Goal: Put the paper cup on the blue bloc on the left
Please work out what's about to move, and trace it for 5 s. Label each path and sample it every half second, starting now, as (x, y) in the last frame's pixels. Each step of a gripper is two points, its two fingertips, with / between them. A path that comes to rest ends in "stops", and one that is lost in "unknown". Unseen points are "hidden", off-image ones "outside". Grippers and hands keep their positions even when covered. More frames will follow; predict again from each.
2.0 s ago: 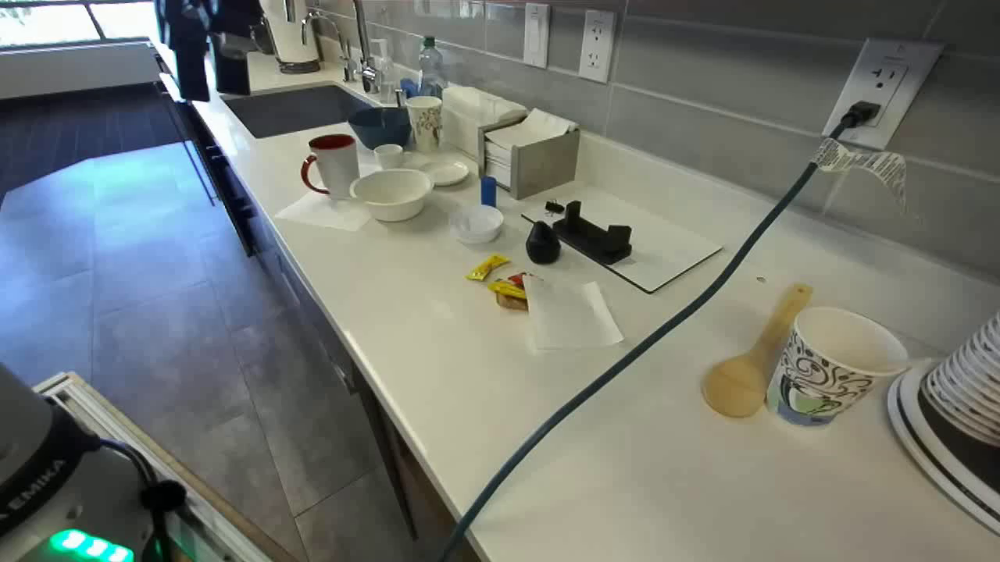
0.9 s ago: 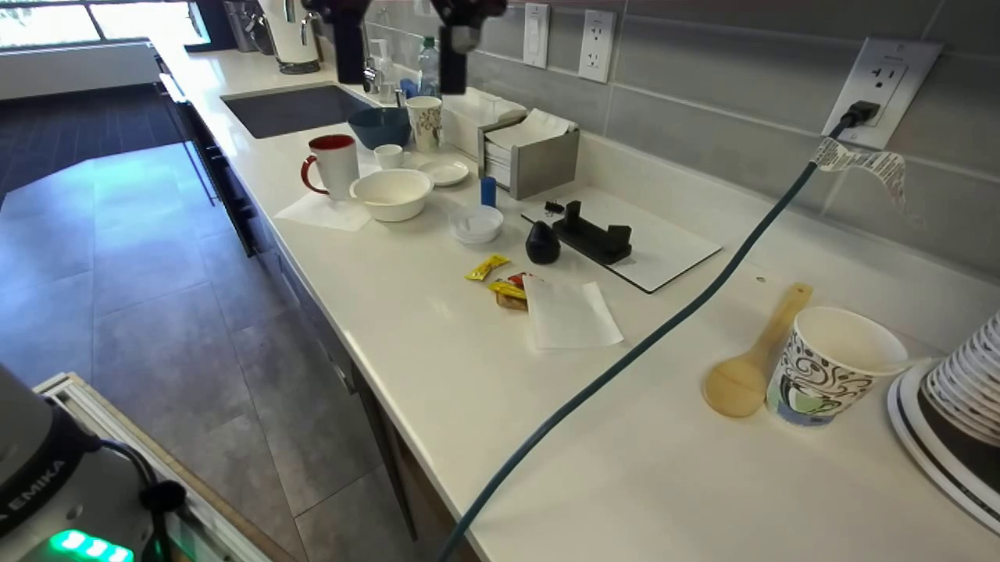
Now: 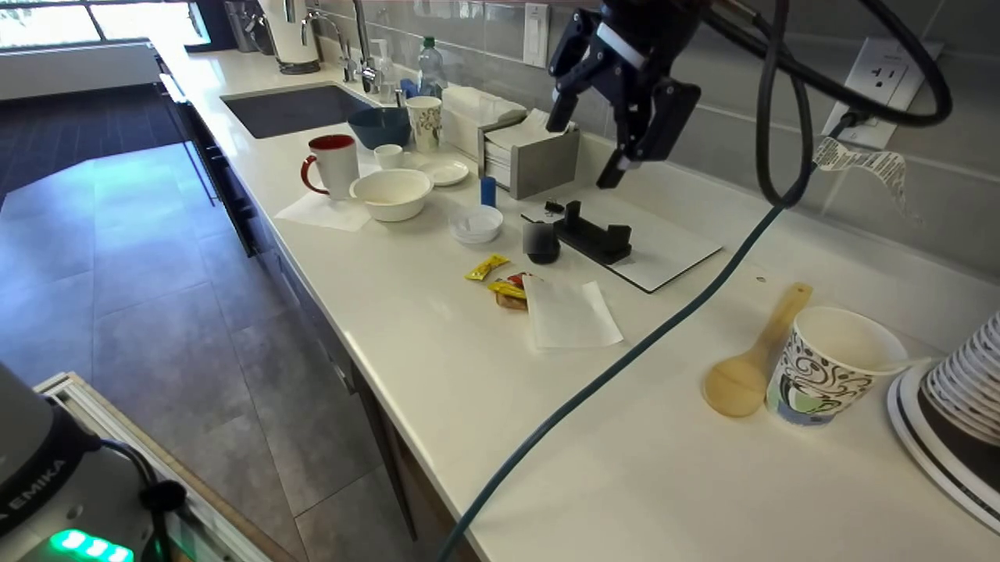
patterned paper cup: (827, 368) (827, 368) (827, 368) (827, 368) (827, 368) (827, 368) (827, 368) (827, 368) (829, 372) (834, 380) (839, 388)
gripper: (604, 187)/(557, 136) (615, 191)/(570, 141) (657, 205)/(615, 157) (715, 262)/(674, 206) (812, 270)/(758, 211) (876, 272)/(806, 220) (830, 299)/(772, 252) (832, 318)/(776, 271) (834, 331)/(781, 284) (813, 335)/(789, 312) (809, 342)/(808, 340)

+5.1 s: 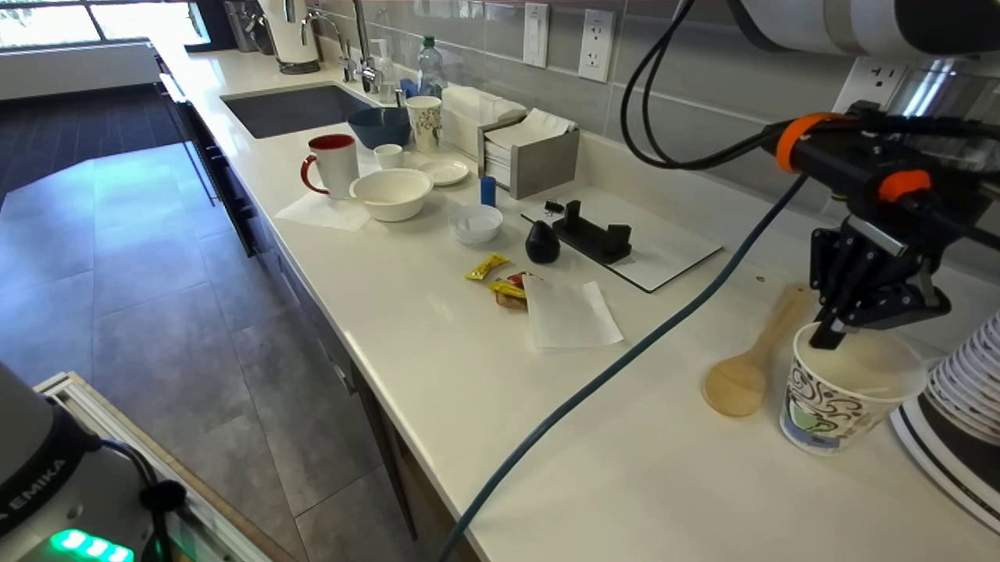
patterned paper cup: (841, 390) (816, 361) (787, 322) (727, 261) (642, 222) (589, 224) (541, 222) (536, 186) (530, 150) (477, 107) (467, 93)
gripper: (820, 346)/(818, 344) (816, 326)/(814, 324) (781, 273)/(780, 271) (727, 209)/(725, 207) (636, 170)/(636, 169) (569, 182)/(569, 181) (529, 192)/(528, 191) (535, 194)/(534, 193) (510, 123)/(509, 123) (451, 89)/(450, 89) (441, 79)/(439, 80)

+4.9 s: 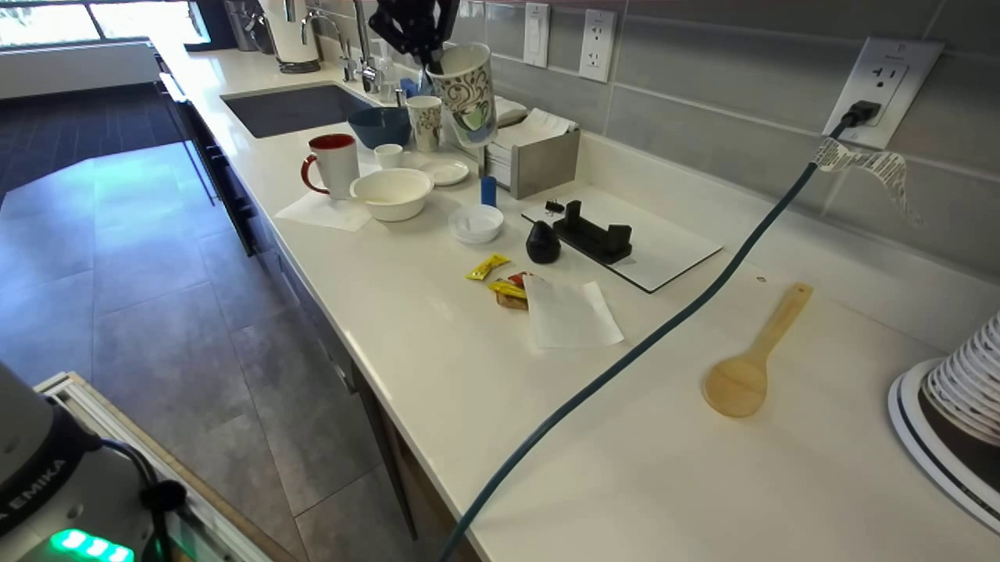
patterned paper cup: (467, 94) (468, 92) (472, 106) (476, 113) (480, 119) (485, 124) (486, 128) (488, 137) (490, 145) stops
gripper: (441, 81)/(439, 81) (443, 81)/(441, 81) (452, 94)/(450, 95) (454, 100)/(452, 100) (462, 105)/(460, 106) (466, 108)/(464, 109) (468, 113)/(466, 114) (470, 124)/(468, 125) (472, 129)/(470, 130) stops

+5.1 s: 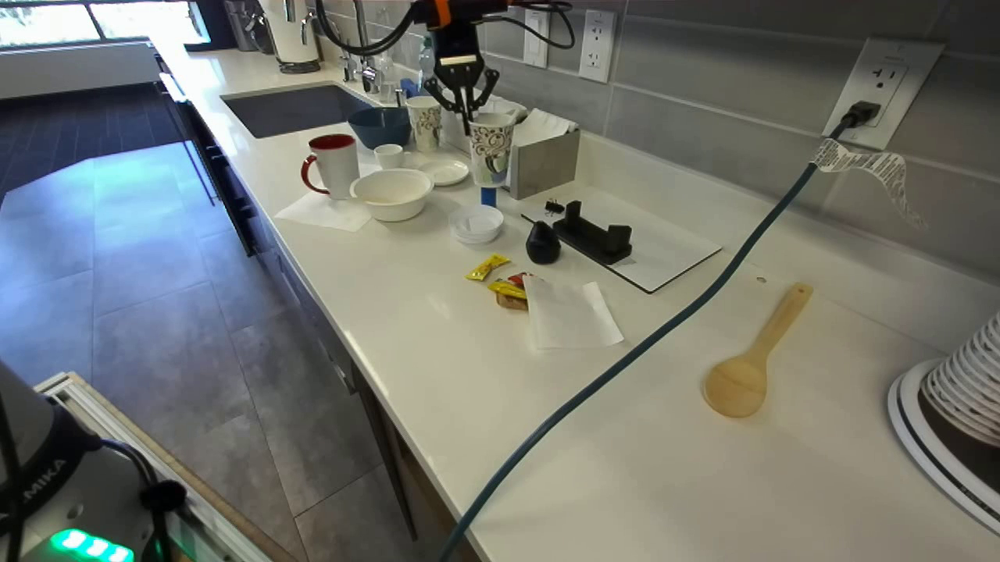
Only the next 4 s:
gripper: (473, 134)/(471, 134) (471, 133)/(469, 133) (470, 135)/(468, 135) (472, 137)/(470, 137) (478, 137)/(466, 139) (489, 132)/(453, 138) (490, 119)/(442, 127) (487, 120)/(437, 121) (485, 119)/(434, 111)

